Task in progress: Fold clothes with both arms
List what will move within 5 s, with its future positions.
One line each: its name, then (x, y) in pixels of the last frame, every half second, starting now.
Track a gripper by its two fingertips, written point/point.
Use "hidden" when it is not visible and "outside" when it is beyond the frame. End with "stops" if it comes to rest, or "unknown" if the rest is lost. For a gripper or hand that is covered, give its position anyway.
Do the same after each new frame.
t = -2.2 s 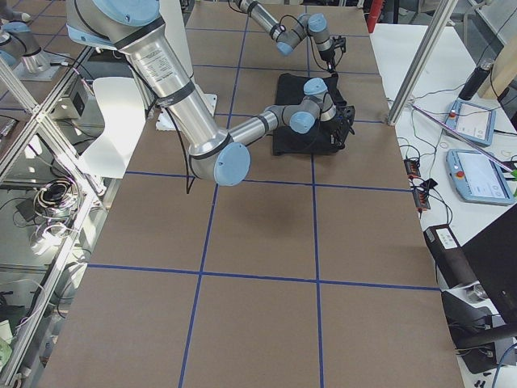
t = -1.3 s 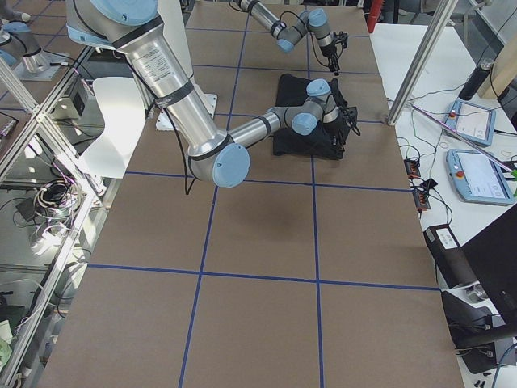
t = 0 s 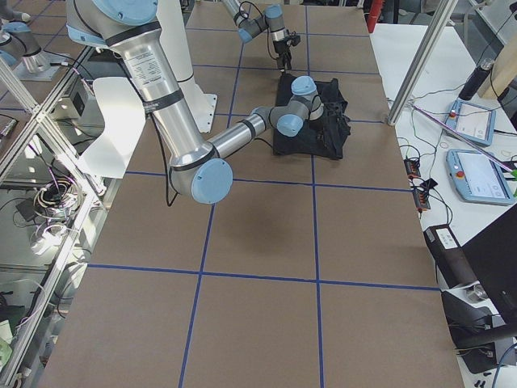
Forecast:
black garment: (310, 116) (310, 116) (310, 117) (312, 116) (322, 107) (327, 105) (332, 104) (336, 104) stops
robot's left gripper: (289, 72)/(284, 78) (283, 79)/(279, 83) (282, 80)/(279, 84) (284, 81)/(283, 81) (312, 71)/(312, 72) (344, 70)/(343, 71) (348, 64)/(345, 69) (341, 53)/(335, 62) stops
robot's right gripper: (324, 132)/(325, 149) (324, 132)/(324, 149) (323, 132)/(324, 149) (322, 133)/(323, 149) (321, 133)/(322, 150) (321, 133)/(321, 149) (319, 132)/(320, 148) (324, 123)/(322, 138) (321, 123)/(318, 138) (319, 125)/(317, 138) (316, 127)/(314, 139)

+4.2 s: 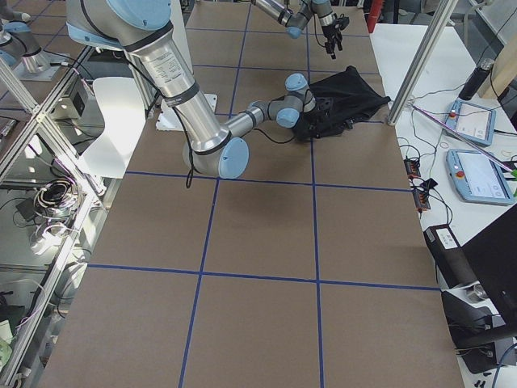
black garment: (337, 103) (337, 103) (336, 103) (336, 103) (328, 107) (319, 111) (308, 114) (302, 116) stops
robot's right gripper: (321, 124)/(318, 138) (318, 125)/(316, 138) (315, 127)/(314, 139) (314, 129)/(314, 133) (310, 129)/(310, 130) (288, 128)/(288, 130) (265, 124)/(265, 125) (262, 122)/(262, 124) (277, 107)/(277, 120) (295, 104)/(294, 117) (297, 112)/(298, 120)

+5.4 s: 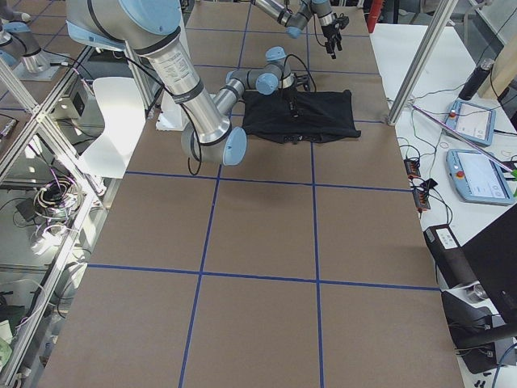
robot's right gripper: (297, 115)/(297, 120) (297, 117)/(297, 117) (297, 122)/(297, 122) (293, 137)/(293, 137) (294, 130)/(294, 131) (286, 114)/(284, 123) (269, 112)/(266, 122) (263, 118)/(260, 127) (263, 124)/(262, 126) (263, 130)/(263, 130) (261, 140)/(261, 140)

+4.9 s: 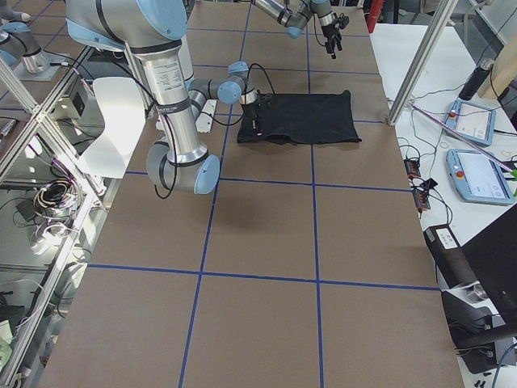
robot's left gripper: (340, 53)/(334, 61) (339, 53)/(334, 59) (316, 55)/(312, 60) (277, 71)/(275, 74) (254, 86)/(254, 89) (245, 90)/(247, 94) (243, 93)/(245, 96) (243, 95)/(244, 97) stops
robot's right gripper: (262, 139)/(262, 139) (265, 128)/(264, 134) (269, 114)/(268, 128) (266, 119)/(265, 134) stops

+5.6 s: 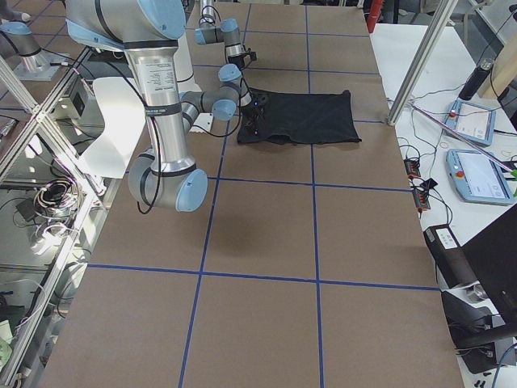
robot's left gripper: (243, 95)/(243, 95) (242, 93)/(242, 93) (242, 94)/(242, 94) (242, 94)/(242, 94) (242, 93)/(242, 94) (242, 93)/(242, 93) (242, 93)/(242, 93) (242, 93)/(242, 93) (240, 86)/(240, 86) (238, 82)/(238, 82) (250, 79)/(250, 79)
robot's right gripper: (261, 120)/(256, 135) (255, 120)/(249, 133) (252, 123)/(246, 134) (254, 125)/(248, 136) (255, 127)/(250, 135) (253, 130)/(253, 130) (254, 125)/(254, 125) (254, 122)/(254, 122) (246, 119)/(246, 119) (237, 108)/(237, 108) (249, 104)/(249, 104)

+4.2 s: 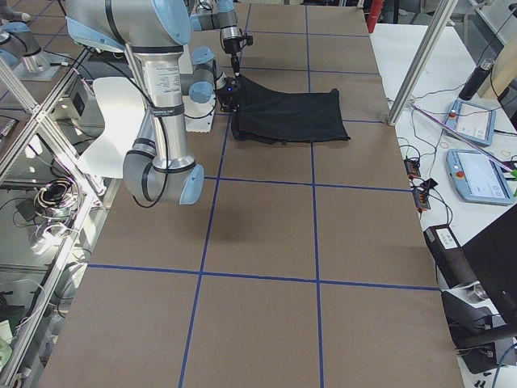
black garment: (286, 114) (287, 114) (289, 114) (300, 111) (310, 109) (314, 111) (317, 112) stops
robot's left gripper: (239, 83)/(239, 83) (240, 82)/(240, 82) (258, 77)/(258, 77) (285, 72)/(285, 72) (313, 71)/(313, 72) (331, 77)/(331, 77) (340, 86)/(340, 86) (343, 91)/(343, 91) (340, 72)/(340, 78) (332, 60)/(329, 67) (331, 59)/(329, 66)
robot's right gripper: (240, 114)/(240, 114) (239, 106)/(239, 106) (258, 103)/(258, 103) (282, 99)/(282, 99) (307, 98)/(307, 98) (329, 104)/(329, 104) (334, 111)/(334, 111) (338, 120)/(337, 120) (349, 114)/(347, 123) (335, 101)/(332, 115) (319, 106)/(318, 117)

